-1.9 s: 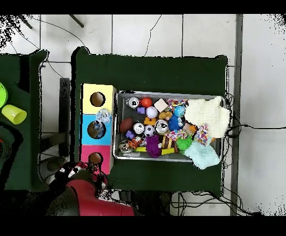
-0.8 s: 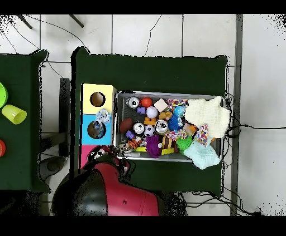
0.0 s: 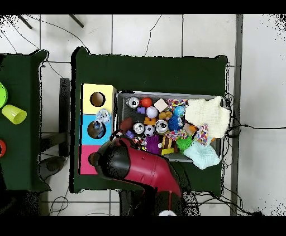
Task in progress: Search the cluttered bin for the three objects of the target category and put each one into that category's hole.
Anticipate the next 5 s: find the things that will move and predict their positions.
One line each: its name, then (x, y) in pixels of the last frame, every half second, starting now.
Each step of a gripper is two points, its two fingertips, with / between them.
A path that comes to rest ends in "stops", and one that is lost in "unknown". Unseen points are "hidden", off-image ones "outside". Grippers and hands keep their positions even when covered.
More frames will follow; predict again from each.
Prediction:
gripper: (130, 136)/(130, 136) (132, 139)/(132, 139) (125, 139)/(125, 139) (117, 133)/(117, 133) (116, 131)/(116, 131) (116, 131)/(116, 131) (117, 129)/(117, 129) (118, 116)/(118, 116) (124, 101)/(124, 101) (130, 92)/(130, 92) (123, 93)/(123, 93)

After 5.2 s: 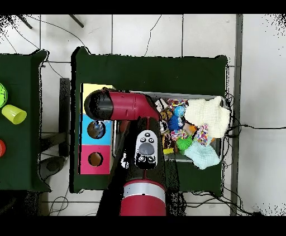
gripper: (118, 95)/(118, 95) (118, 95)/(118, 95) (118, 95)/(118, 95) (116, 90)/(116, 90) (114, 82)/(114, 82) (113, 80)/(113, 80) (115, 83)/(115, 83) (118, 88)/(118, 88) (119, 89)/(119, 89) (115, 90)/(115, 90) (110, 91)/(110, 91)

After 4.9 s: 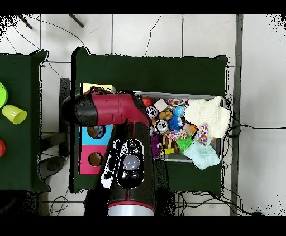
gripper: (111, 91)/(111, 91) (110, 92)/(110, 92) (114, 95)/(114, 95) (118, 99)/(118, 99) (118, 100)/(118, 100) (118, 102)/(118, 102) (117, 106)/(117, 106) (117, 106)/(117, 106) (117, 108)/(117, 108) (115, 109)/(115, 109) (106, 110)/(106, 110)

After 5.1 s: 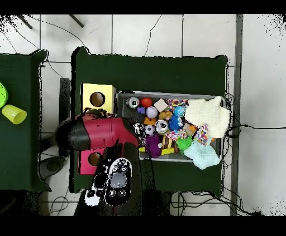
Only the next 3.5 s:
gripper: (105, 110)/(105, 110) (105, 111)/(105, 111) (106, 111)/(106, 111) (106, 113)/(106, 113) (105, 116)/(105, 116) stops

